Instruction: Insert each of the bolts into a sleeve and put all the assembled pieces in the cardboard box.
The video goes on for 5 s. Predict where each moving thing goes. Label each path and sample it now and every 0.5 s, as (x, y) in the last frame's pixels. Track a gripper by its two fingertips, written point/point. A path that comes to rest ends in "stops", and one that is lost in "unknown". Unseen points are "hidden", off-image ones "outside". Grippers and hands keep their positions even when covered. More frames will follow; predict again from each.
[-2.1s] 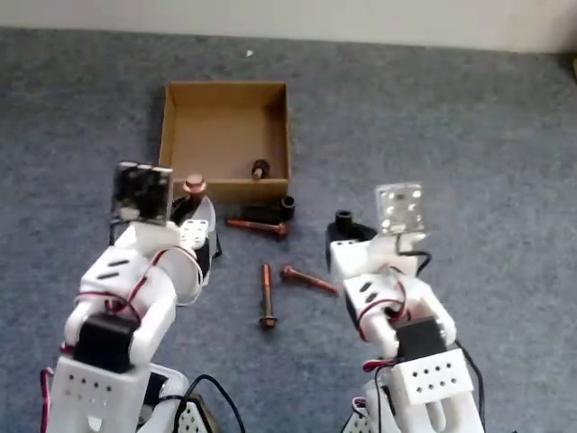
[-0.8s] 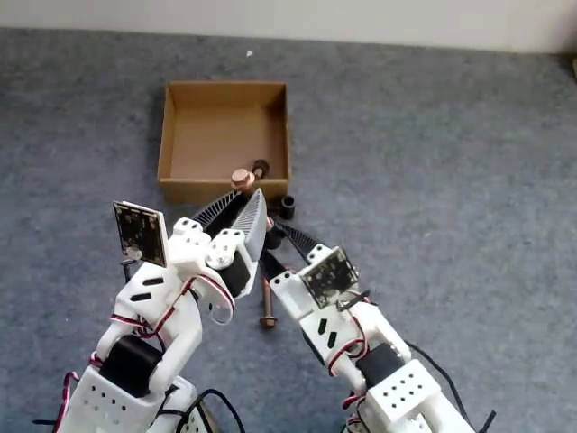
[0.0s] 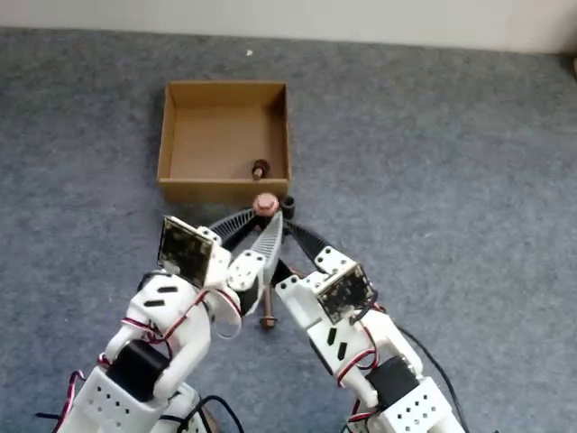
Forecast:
copper bolt: (273, 221) (288, 226) (292, 235) (285, 213) (262, 153) (268, 145) (273, 154) stops
black sleeve: hidden (287, 227) (291, 236) (284, 216) (262, 158) (268, 149) hidden (274, 169) stops
left gripper: (259, 209)/(280, 211) (224, 223)/(272, 237) (159, 235)/(192, 234) (132, 239)/(140, 236) stops
right gripper: (270, 242)/(288, 223) (275, 235)/(300, 213) (278, 238)/(303, 224) (272, 215)/(295, 205) (250, 158)/(272, 149) (256, 151)/(278, 144) (264, 159)/(290, 150) (282, 191)/(309, 185) (279, 210)/(303, 204) (281, 211)/(300, 205) (308, 222)/(327, 217)

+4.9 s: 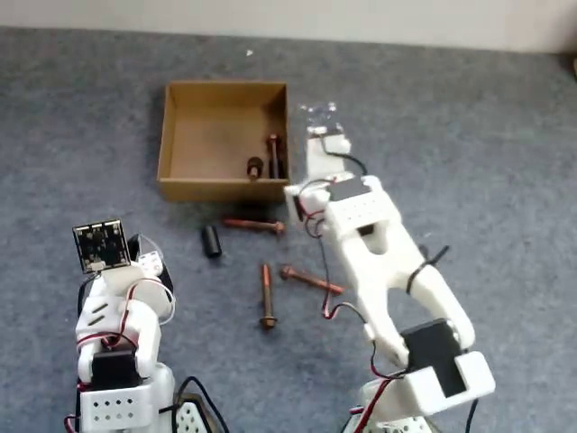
left gripper: (132, 239)/(140, 235) (132, 239)/(140, 235) (132, 239)/(140, 235) (132, 239)/(140, 235) (132, 239)/(140, 235) (132, 239)/(140, 235) (132, 239)/(140, 235) (133, 249)/(142, 247) (178, 229)/(194, 231) (210, 220)/(222, 230) (238, 213)/(244, 232)
right gripper: (302, 209)/(320, 205) (334, 271)/(352, 266) (331, 272)/(357, 266) (332, 270)/(356, 264) (335, 269)/(354, 266) (338, 272)/(357, 270) (356, 257)/(375, 257) (374, 258)/(392, 262) (393, 251)/(410, 259) (400, 248)/(416, 256) (403, 245)/(419, 255)

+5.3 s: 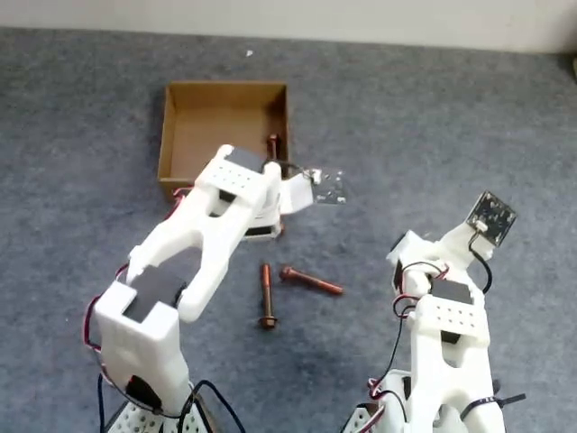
copper bolt: (254, 225) hidden hidden hidden hidden hidden (223, 217) (222, 213) (233, 211) (253, 213) (272, 214)
black sleeve: hidden hidden hidden hidden hidden (391, 226) (371, 228) (347, 226) (329, 230) (313, 241) (296, 251)
left gripper: (254, 209)/(258, 233) (260, 211)/(262, 231) (262, 217)/(263, 232) (256, 219)/(258, 230) (239, 215)/(246, 224) (223, 211)/(234, 218) (216, 212)/(230, 216) (214, 207)/(230, 208) (223, 202)/(242, 202) (241, 199)/(260, 200) (258, 197)/(278, 198)
right gripper: (406, 244)/(421, 253) (406, 244)/(421, 253) (406, 244)/(421, 253) (402, 241)/(418, 250) (393, 233)/(411, 242) (383, 226)/(403, 233) (360, 226)/(381, 231) (335, 225)/(357, 226) (318, 230)/(339, 226) (302, 242)/(322, 232) (287, 253)/(304, 238)

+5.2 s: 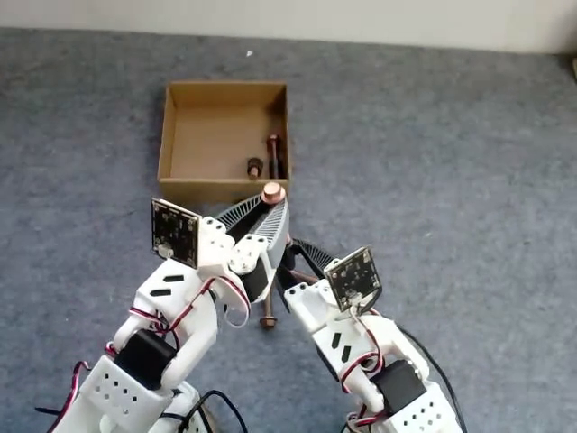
copper bolt: (280, 215) (292, 234) (305, 248) (321, 244) (322, 248) (313, 204) (301, 161) (283, 136) (282, 148) (265, 148) (252, 148)
black sleeve: (289, 255) (296, 253) (305, 250) (320, 244) (321, 250) (312, 205) (300, 162) (282, 137) (279, 149) (260, 148) (245, 147)
left gripper: (265, 196)/(286, 198) (277, 218)/(296, 223) (269, 233)/(292, 240) (194, 223)/(230, 227) (168, 231)/(178, 230) (164, 243)/(174, 242) (160, 252)/(170, 252) (160, 252)/(170, 252) (155, 253)/(165, 253) (127, 258)/(137, 257) (105, 262)/(115, 260)
right gripper: (280, 257)/(298, 241) (287, 253)/(306, 239) (296, 247)/(316, 235) (307, 240)/(332, 232) (309, 245)/(333, 239) (300, 203)/(324, 196) (288, 162)/(312, 156) (270, 136)/(293, 130) (265, 152)/(289, 147) (236, 202)/(257, 192) (207, 240)/(229, 226)

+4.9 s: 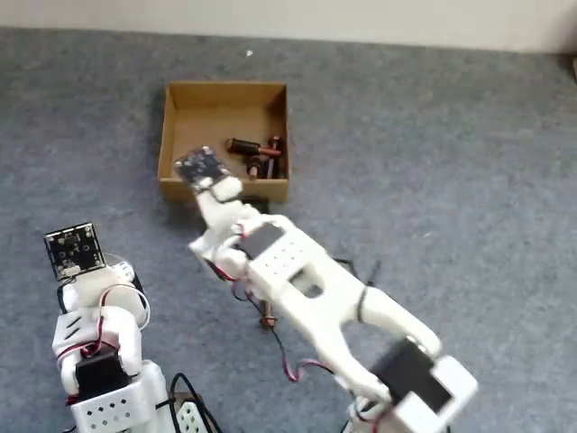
black sleeve: hidden hidden (216, 239) (244, 244) (277, 256) hidden hidden hidden hidden hidden hidden
left gripper: (105, 262)/(115, 260) (105, 262)/(115, 260) (105, 262)/(115, 260) (105, 262)/(115, 260) (105, 262)/(115, 260) (115, 262)/(126, 260) (163, 263)/(175, 265) (221, 263)/(239, 270) (256, 265)/(280, 268) (275, 270)/(302, 265) (285, 279)/(311, 270)
right gripper: (212, 242)/(233, 227) (199, 238)/(221, 227) (206, 240)/(224, 231) (234, 244)/(252, 236) (298, 260)/(317, 254) (363, 266)/(382, 265) (398, 259)/(416, 263) (417, 252)/(434, 260) (422, 251)/(439, 259) stops

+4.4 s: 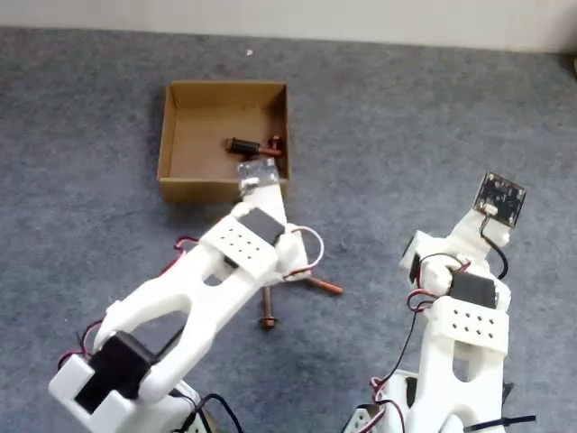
copper bolt: (311, 281) (311, 281) (304, 282) (295, 285) (282, 278) (261, 260) (240, 241) (227, 222) (232, 211) (243, 218) (252, 232)
black sleeve: hidden hidden hidden hidden hidden hidden hidden (335, 245) (294, 261) (275, 271) (274, 273)
left gripper: (273, 269)/(300, 264) (283, 277)/(309, 269) (283, 276)/(305, 268) (281, 272)/(298, 266) (270, 262)/(284, 257) (247, 243)/(263, 238) (223, 224)/(241, 218) (208, 206)/(227, 200) (211, 197)/(231, 191) (223, 203)/(244, 197) (233, 213)/(253, 208)
right gripper: (423, 251)/(440, 259) (423, 251)/(440, 259) (423, 251)/(440, 259) (423, 251)/(440, 259) (412, 249)/(430, 256) (385, 244)/(405, 248) (358, 239)/(380, 240) (323, 244)/(346, 240) (282, 262)/(304, 251) (262, 273)/(283, 256) (260, 275)/(282, 257)

